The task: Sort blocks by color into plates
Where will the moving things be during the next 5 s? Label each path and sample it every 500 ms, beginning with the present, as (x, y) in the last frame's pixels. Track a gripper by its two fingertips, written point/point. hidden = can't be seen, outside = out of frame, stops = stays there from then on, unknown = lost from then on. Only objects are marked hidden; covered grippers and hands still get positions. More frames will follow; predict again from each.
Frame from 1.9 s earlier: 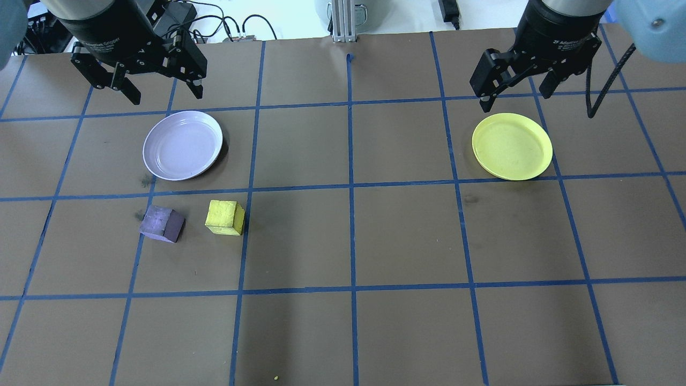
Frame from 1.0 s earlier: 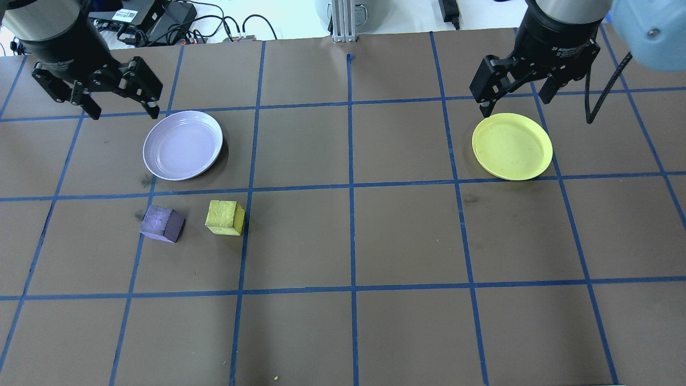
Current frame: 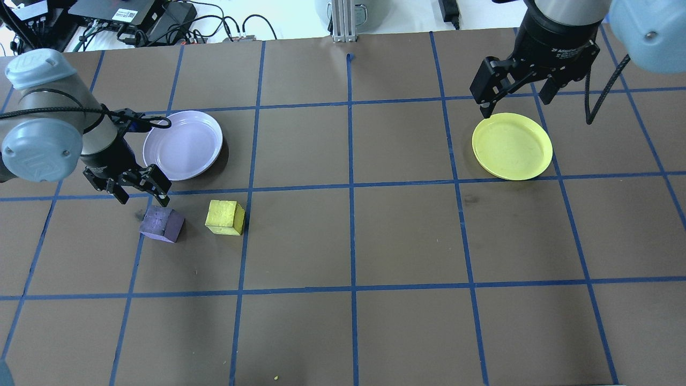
purple block: (162, 224) (162, 224) (162, 224) (162, 224) (162, 224) (160, 225) (122, 182) (141, 142) (156, 136) (161, 138) (166, 138)
robot's left gripper: (126, 200)/(164, 203) (131, 215)/(168, 218) (135, 215)/(171, 218) (139, 219)/(175, 222) (158, 226)/(166, 227) (155, 226)/(163, 226) (117, 183)/(130, 185) (136, 142)/(148, 142) (151, 137)/(163, 136) (153, 140)/(172, 139) (143, 134)/(179, 132)

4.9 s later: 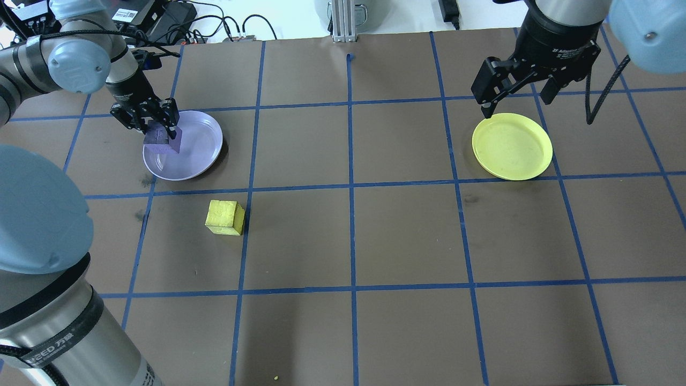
yellow block: (225, 218) (225, 218) (225, 218) (225, 218) (225, 218) (225, 218) (225, 218) (226, 218) (241, 219) (276, 216) (348, 211)
robot's left gripper: (145, 136)/(178, 134) (141, 127)/(177, 125) (125, 110)/(163, 108) (142, 105)/(183, 101) (192, 142)/(232, 139) (200, 188)/(238, 189) (203, 210)/(240, 213) (222, 220)/(230, 220) (223, 218)/(226, 218) (270, 216)/(271, 216) (355, 213)/(355, 213)

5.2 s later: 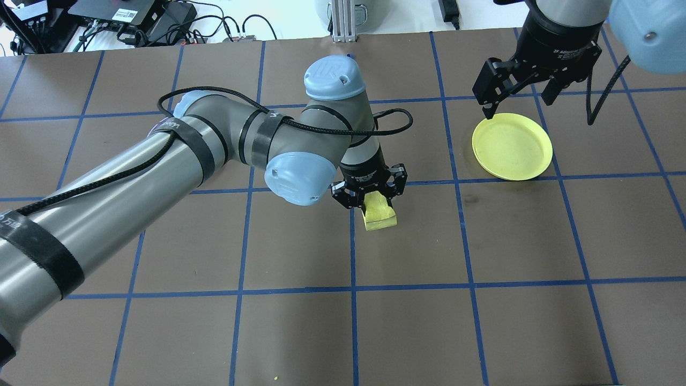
robot's left gripper: (378, 212)/(379, 212) (366, 219)/(400, 210) (370, 211)/(406, 201) (366, 195)/(407, 184) (290, 140)/(332, 131) (187, 129)/(232, 122) (118, 96)/(173, 93) (108, 90)/(165, 87) (111, 90)/(167, 87) (111, 86)/(167, 83) (110, 84)/(166, 81)
robot's right gripper: (489, 114)/(544, 102) (489, 115)/(544, 103) (489, 115)/(545, 103) (488, 113)/(544, 101) (483, 119)/(538, 108) (437, 157)/(482, 143) (385, 187)/(424, 169) (369, 205)/(407, 191) (367, 214)/(403, 202) (383, 218)/(384, 218) (382, 211)/(382, 211)

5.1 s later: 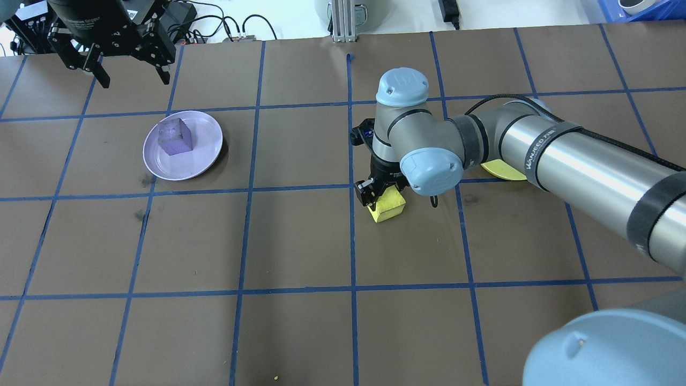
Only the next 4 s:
yellow block: (386, 203) (429, 159) (502, 136) (522, 134) stops
robot's right gripper: (382, 206)/(382, 206) (421, 161)/(421, 161) (492, 138)/(492, 138) (520, 137)/(522, 136) (504, 136)/(541, 126) (510, 129)/(548, 118) (518, 126)/(563, 118) (517, 134)/(575, 130) (503, 141)/(563, 138)

